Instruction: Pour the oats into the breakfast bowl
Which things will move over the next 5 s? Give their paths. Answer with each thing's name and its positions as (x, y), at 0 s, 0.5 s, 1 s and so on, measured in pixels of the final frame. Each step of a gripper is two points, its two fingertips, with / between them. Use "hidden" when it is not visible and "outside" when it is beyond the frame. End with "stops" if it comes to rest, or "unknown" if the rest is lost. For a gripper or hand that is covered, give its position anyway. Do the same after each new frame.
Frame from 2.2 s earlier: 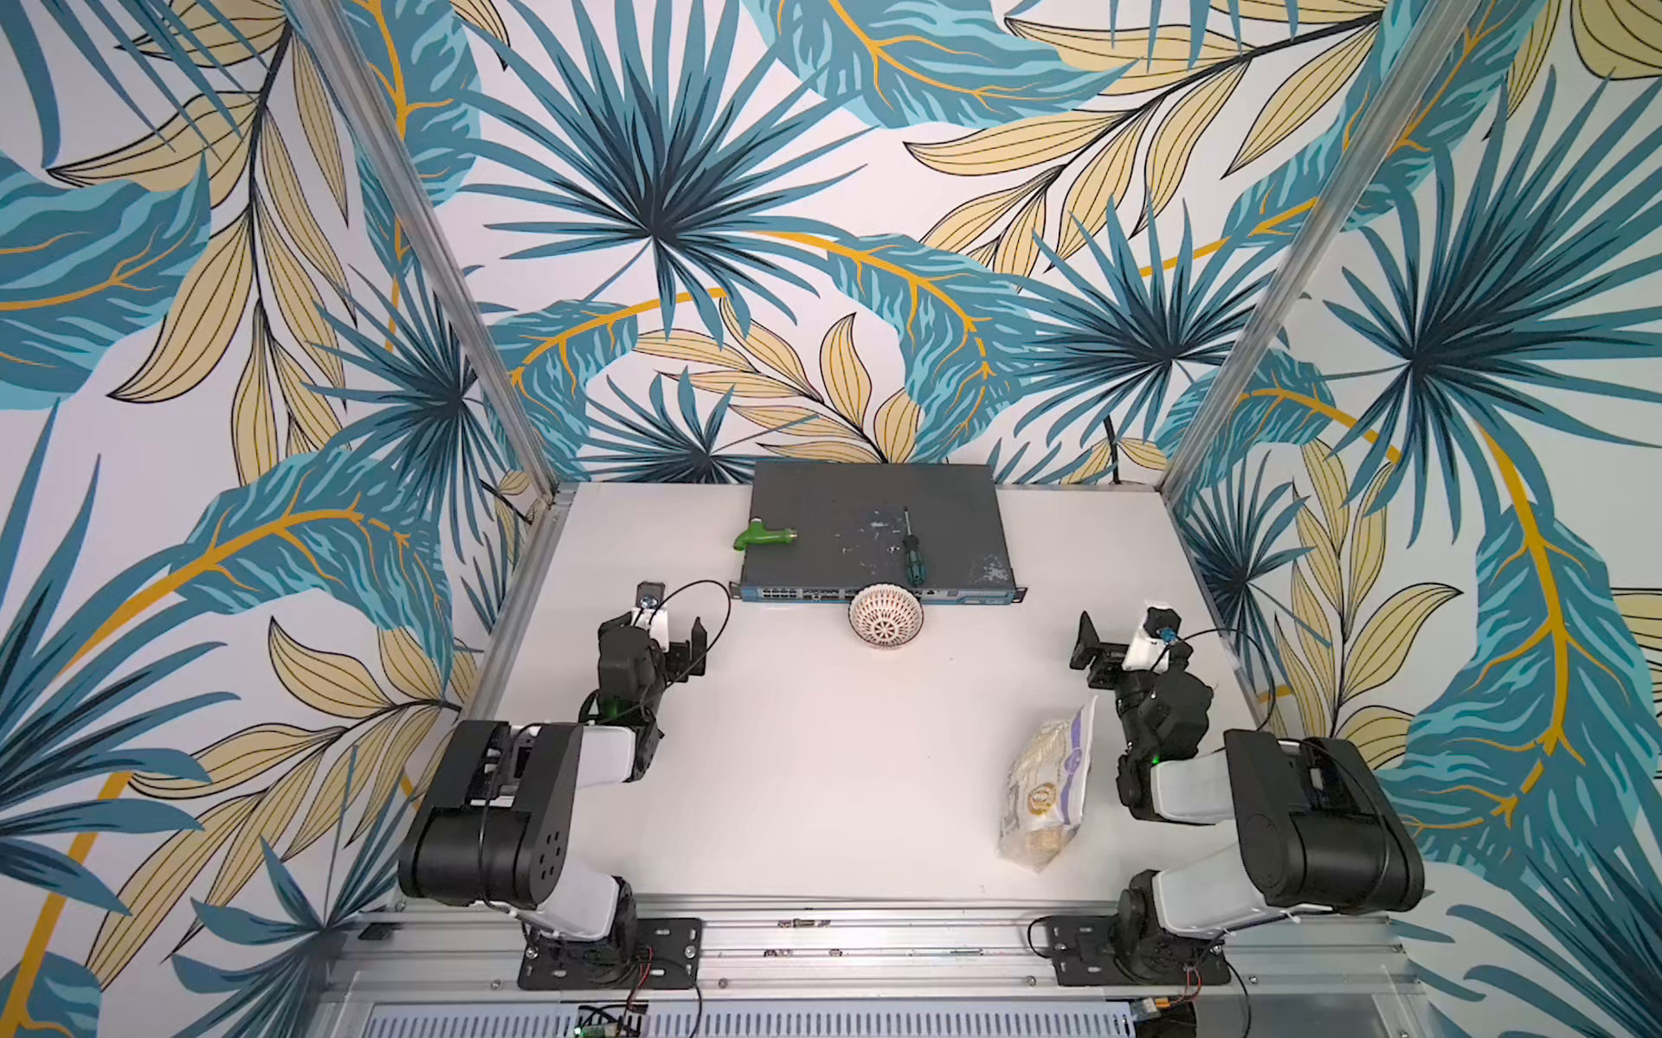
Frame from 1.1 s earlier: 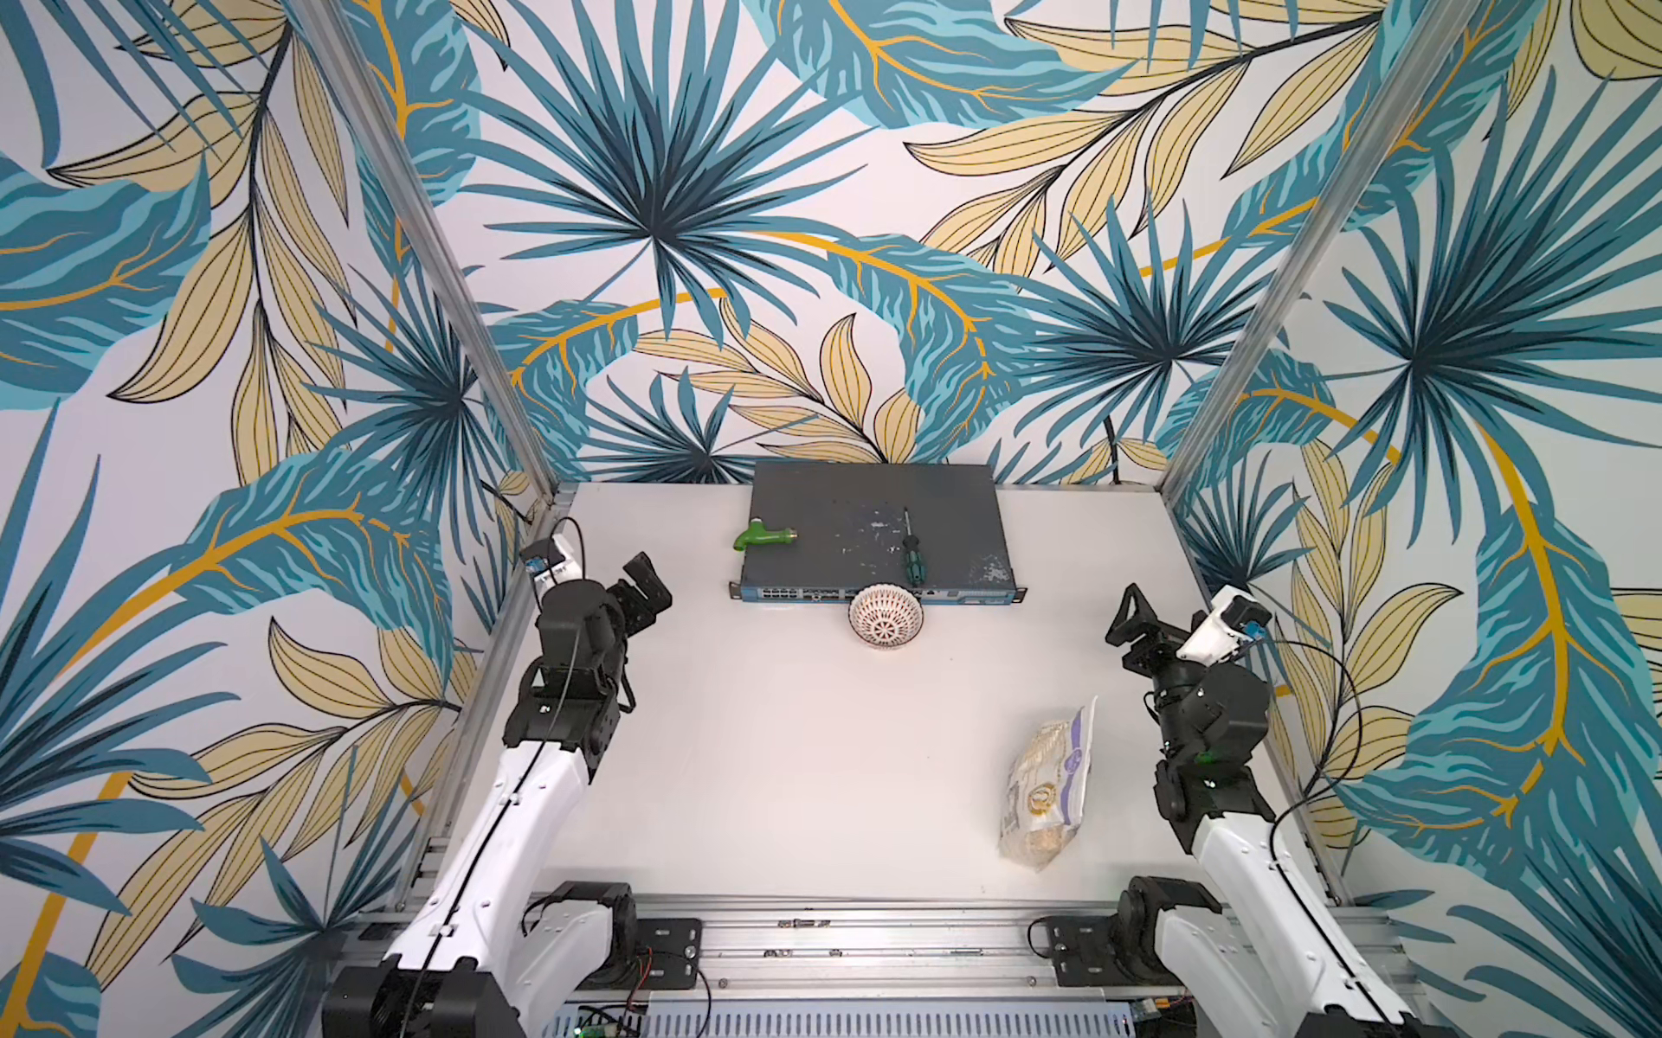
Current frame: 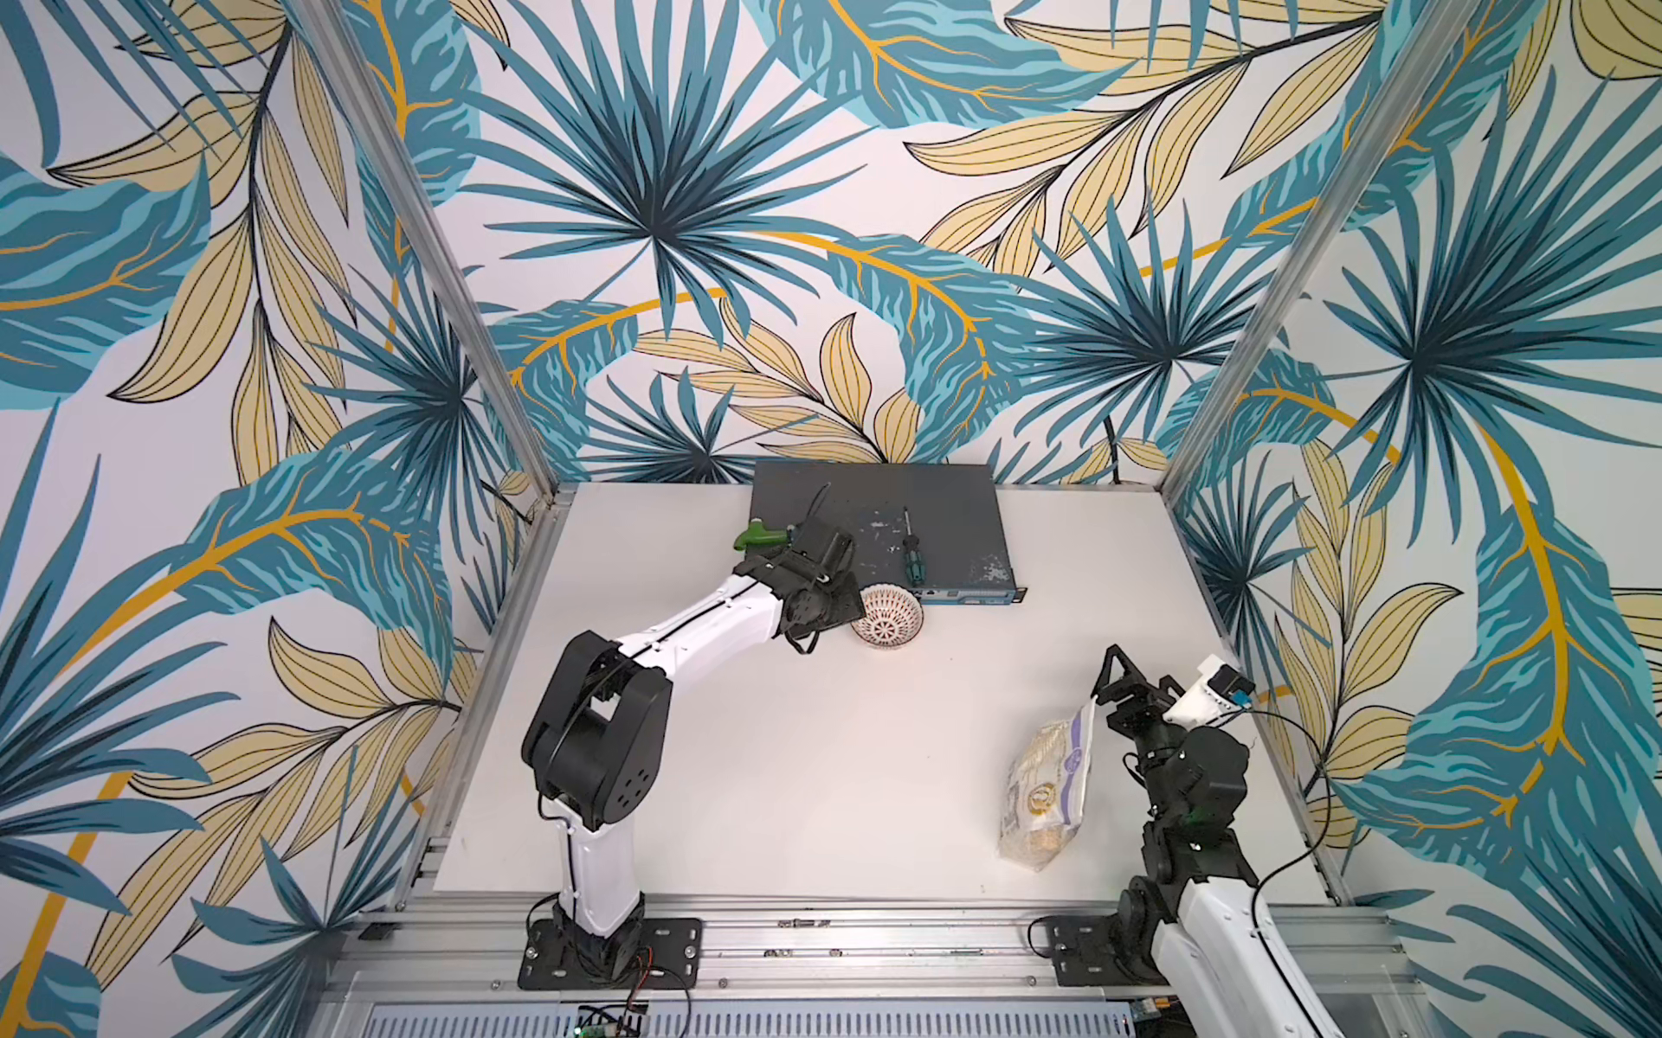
patterned white bowl: (886, 615) (886, 615) (886, 615) (883, 620) (878, 631) (824, 747) (804, 794) (826, 792) (840, 785) stops
robot's left gripper: (820, 616)/(859, 603) (840, 625)/(861, 618) (843, 627)/(855, 623) (852, 626)/(857, 624) (841, 642)/(847, 640) (783, 760)/(789, 757) (764, 812)/(770, 809) (795, 807)/(801, 805) (796, 802)/(802, 799) (790, 792)/(815, 782) (739, 773)/(789, 755)
robot's right gripper: (1110, 642)/(1158, 669) (1115, 642)/(1159, 674) (1112, 645)/(1155, 679) (1108, 646)/(1151, 679) (1109, 645)/(1152, 678) (1108, 645)/(1151, 677) (1103, 645)/(1146, 677) (1101, 644)/(1144, 676) (1098, 646)/(1141, 677) (1093, 636)/(1138, 669) (1096, 600)/(1147, 630)

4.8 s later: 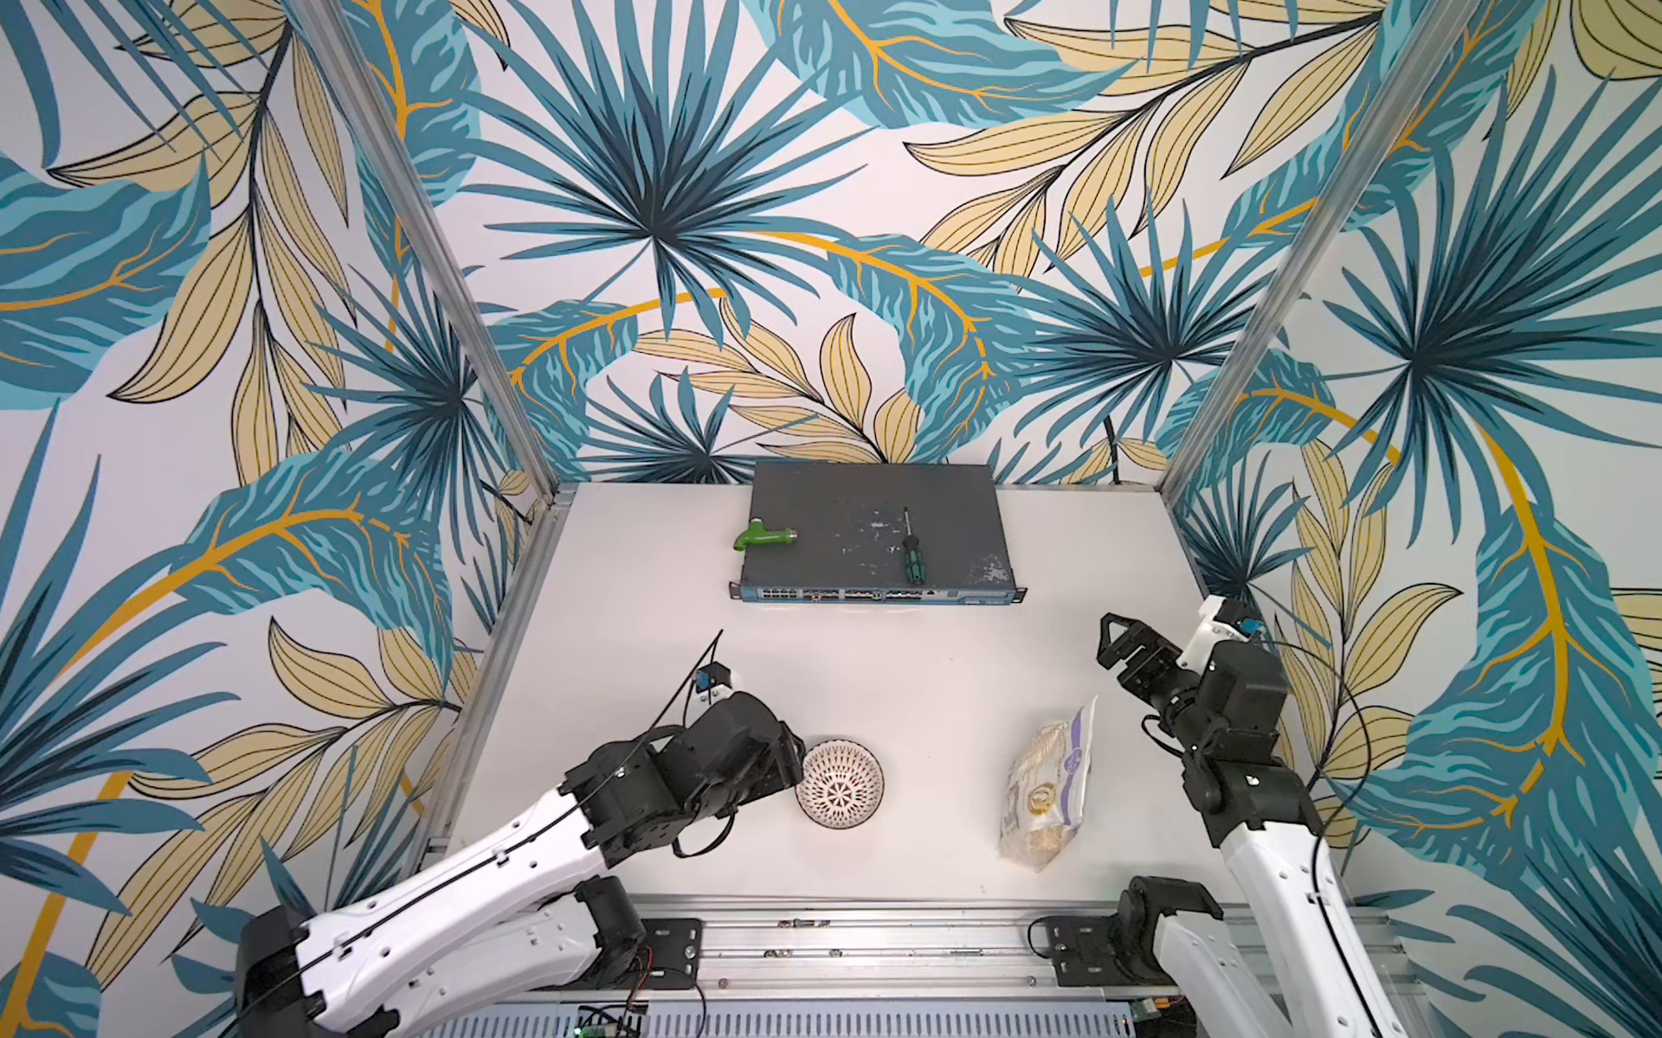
plastic bag of oats: (1047, 789) (1047, 789) (1046, 789) (1034, 772) (1001, 724) (971, 698) (919, 695) stops
robot's left gripper: (755, 767)/(803, 748) (721, 786)/(773, 769) (716, 795)/(769, 777) (717, 798)/(769, 779) (737, 769)/(790, 751) (750, 754)/(802, 735) (766, 742)/(815, 727) (866, 666)/(884, 665) (919, 654)/(940, 655) (935, 659)/(950, 660) (938, 667)/(947, 667)
robot's right gripper: (1102, 610)/(1151, 643) (1085, 633)/(1141, 661) (1065, 711)/(1107, 733) (1059, 716)/(1060, 717) (1006, 650)/(1008, 650) (972, 644)/(973, 644) (962, 576)/(998, 587) (1009, 632)/(1052, 639) (983, 678)/(1012, 682) (974, 693)/(999, 696) (974, 692)/(998, 694)

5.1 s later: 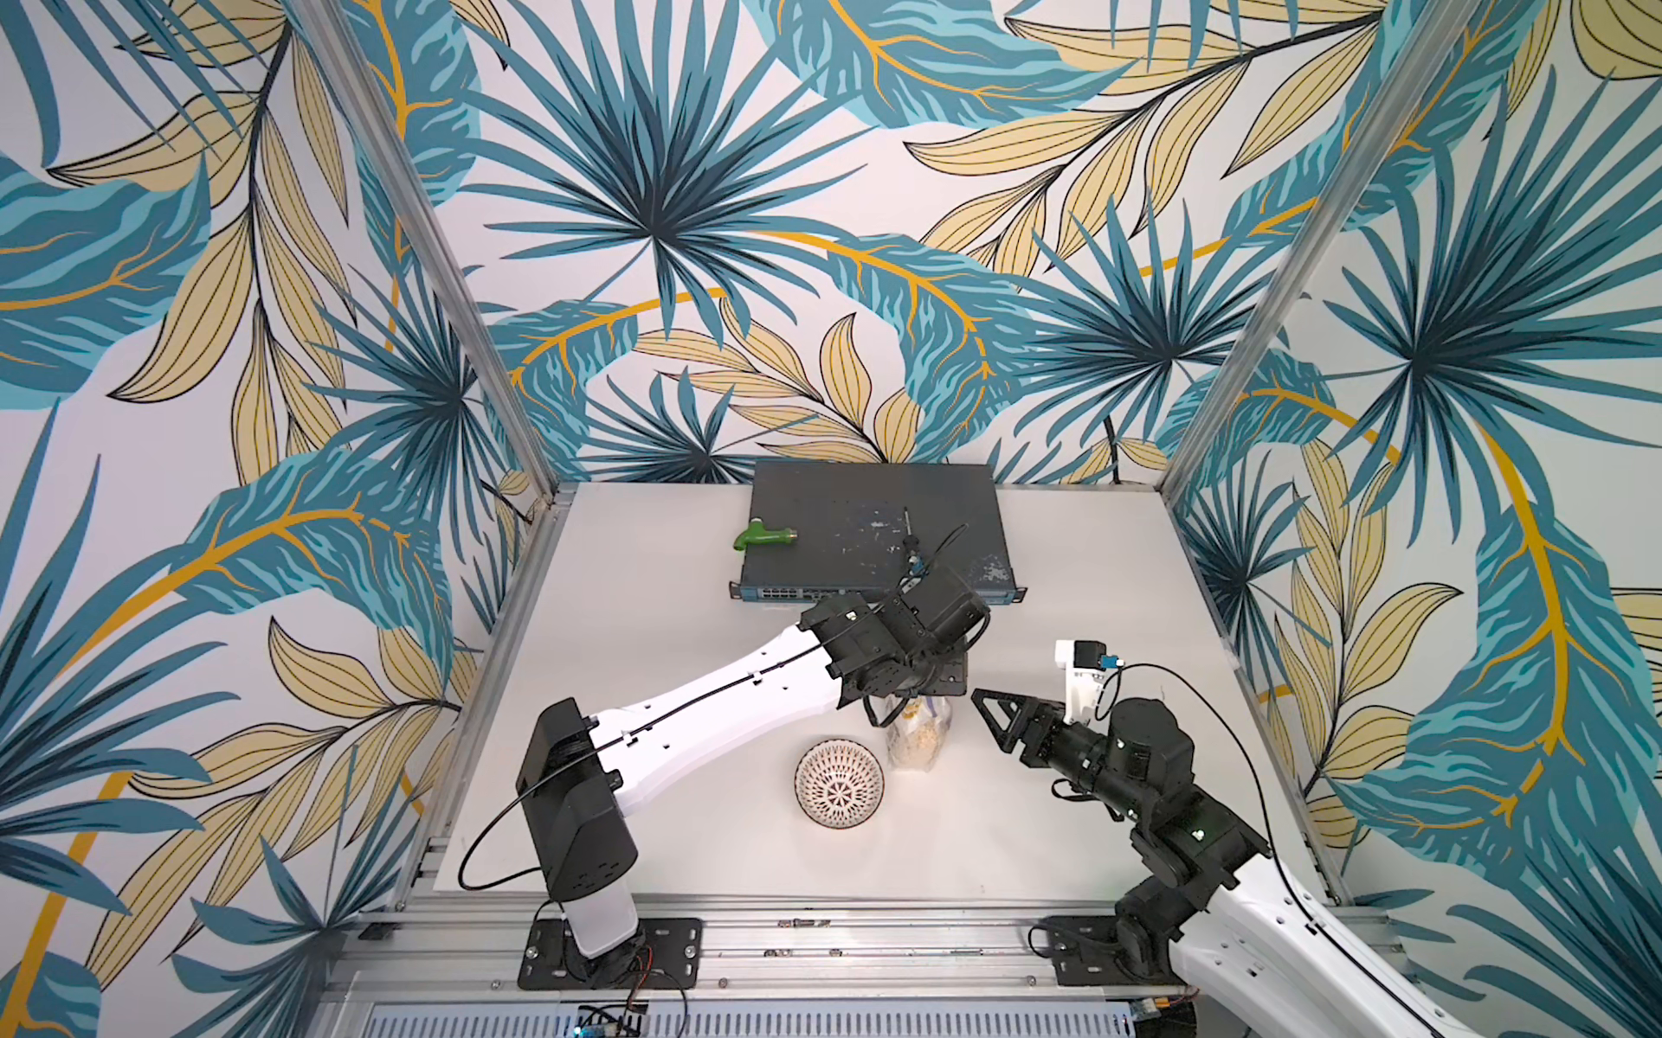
robot's right gripper: (975, 692)/(998, 694) (975, 691)/(999, 693) (960, 661)/(982, 666) (947, 655)/(960, 658) (939, 659)/(949, 661) (934, 655)/(941, 657) stops

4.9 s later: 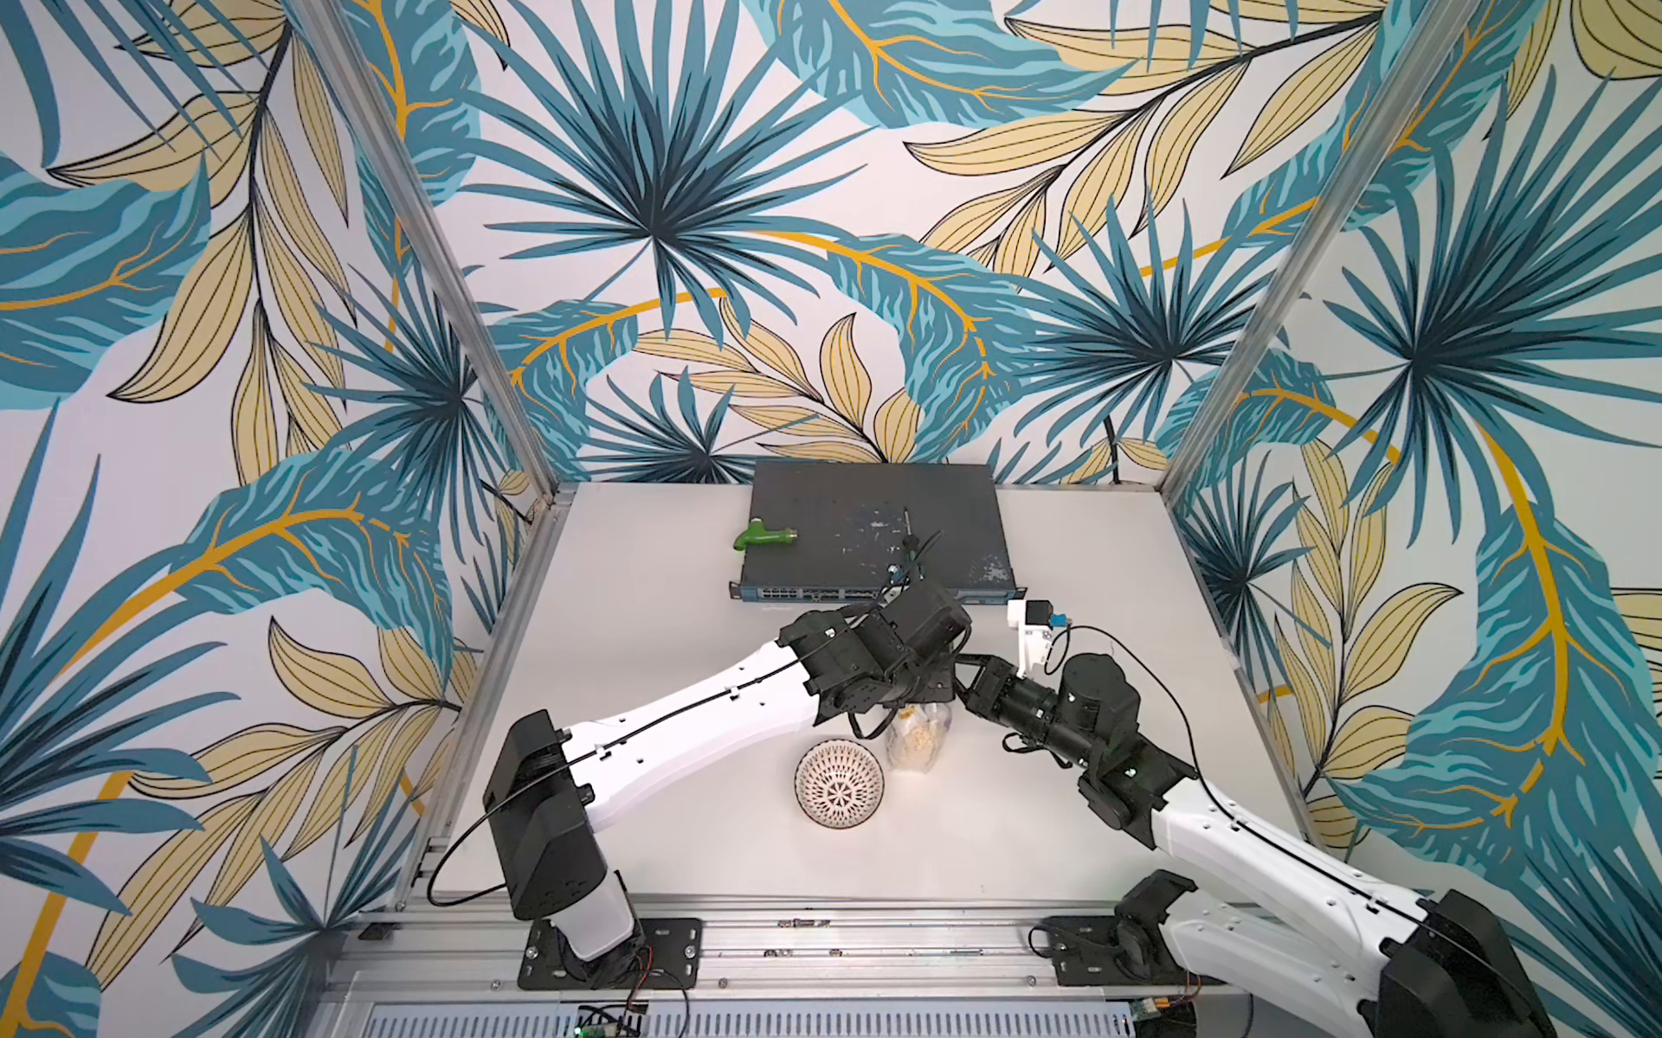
plastic bag of oats: (919, 701) (921, 701) (926, 701) (932, 701) (940, 681) (936, 630) (924, 646) stops
robot's left gripper: (932, 674)/(935, 674) (921, 665)/(923, 665) (892, 626)/(940, 620) (900, 652)/(930, 646) (927, 633)/(930, 632) (919, 586)/(922, 586) (905, 598)/(907, 598) stops
robot's right gripper: (933, 658)/(935, 659) (945, 650)/(945, 650) (949, 641)/(950, 641) (956, 641)/(957, 641) (984, 611)/(985, 611) (984, 561)/(985, 560) (963, 587)/(1006, 579) (951, 698)/(1000, 680) (937, 729)/(991, 707) (914, 717)/(968, 687) (911, 700)/(964, 671)

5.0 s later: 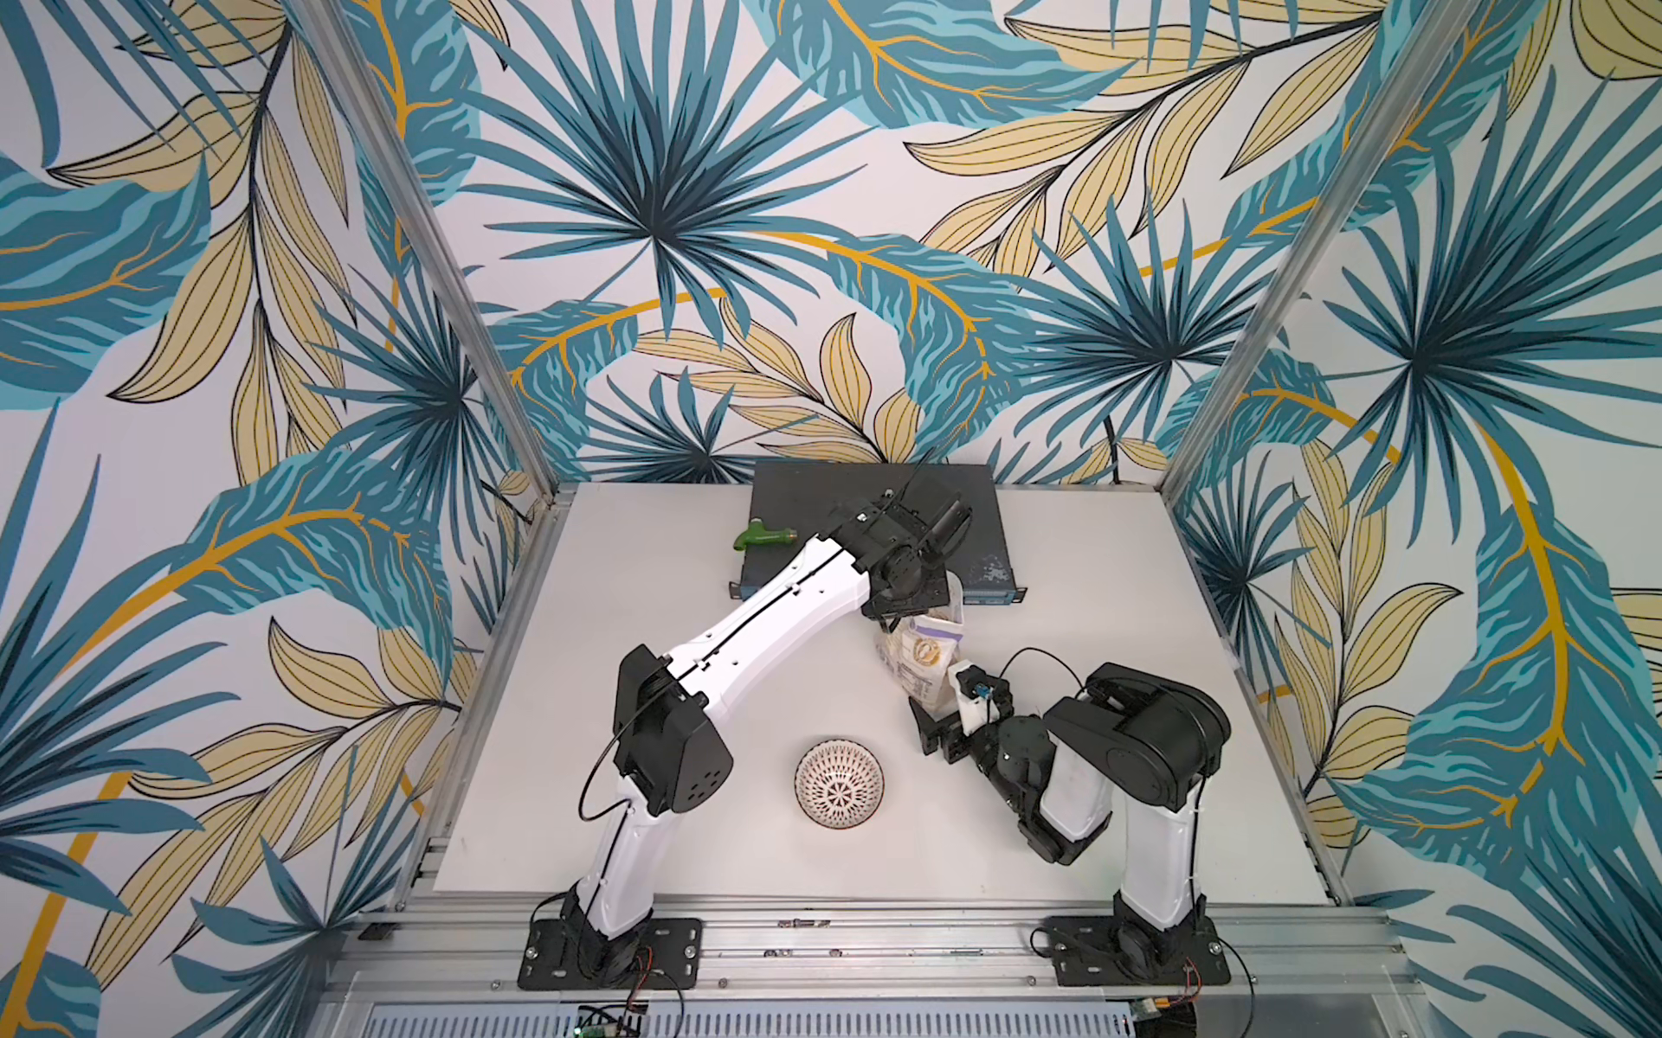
plastic bag of oats: (925, 646) (922, 644) (922, 644) (933, 629) (931, 623) (910, 630) (891, 663) (894, 686) (897, 693) (899, 705) (910, 727)
robot's left gripper: (915, 603)/(918, 602) (918, 606)/(921, 605) (920, 605)/(922, 605) (916, 605)/(919, 605) (893, 607)/(896, 606) (856, 635)/(859, 634) (837, 676)/(840, 675) (833, 699)/(838, 697) (810, 704)/(834, 695) (768, 710)/(805, 696) (768, 732)/(806, 714)
robot's right gripper: (910, 700)/(963, 671) (898, 686)/(948, 657) (904, 674)/(931, 659) (919, 678)/(940, 664) (932, 655)/(955, 637) (926, 651)/(947, 628) (919, 686)/(937, 660) (926, 703)/(943, 676) (945, 711)/(961, 686) (958, 717)/(969, 690) (976, 738)/(982, 710)

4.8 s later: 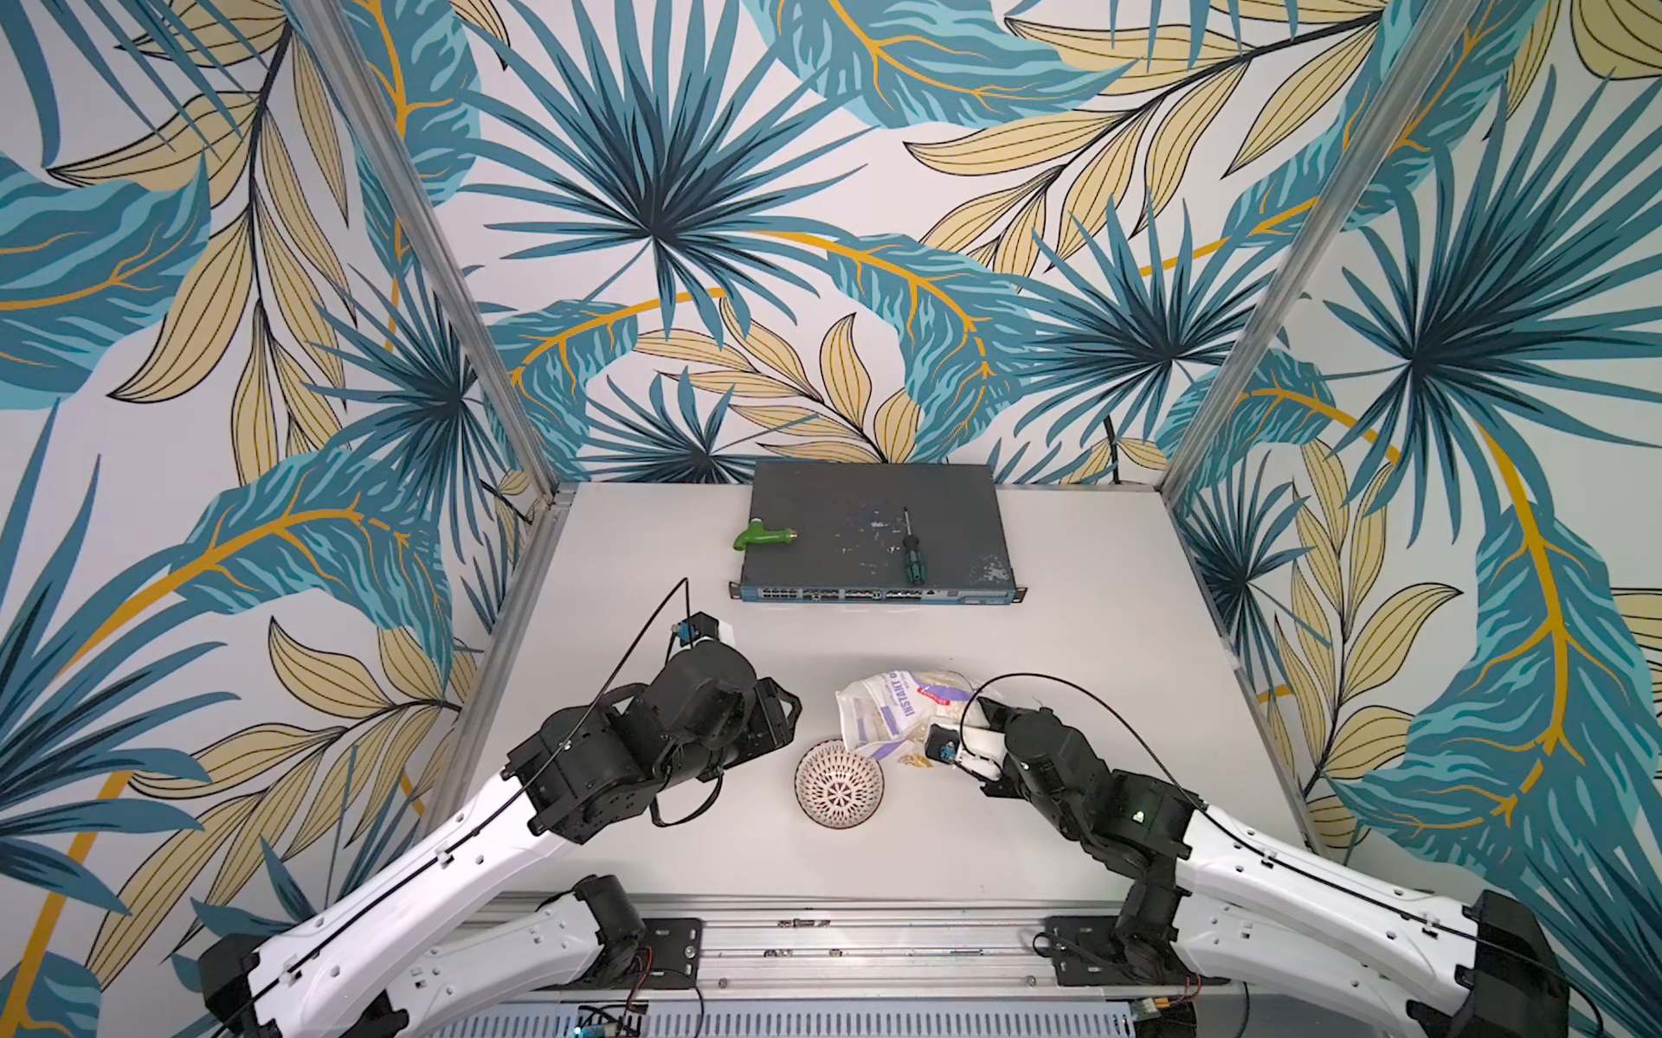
plastic bag of oats: (906, 716) (913, 739) (919, 749) (919, 746) (919, 743) (919, 739) (921, 734) (923, 728) stops
robot's left gripper: (762, 721)/(799, 705) (778, 741)/(815, 720) (793, 742)/(828, 719) (801, 757)/(835, 733) (804, 769)/(835, 742) (808, 769)/(839, 742) (818, 773)/(850, 747) stops

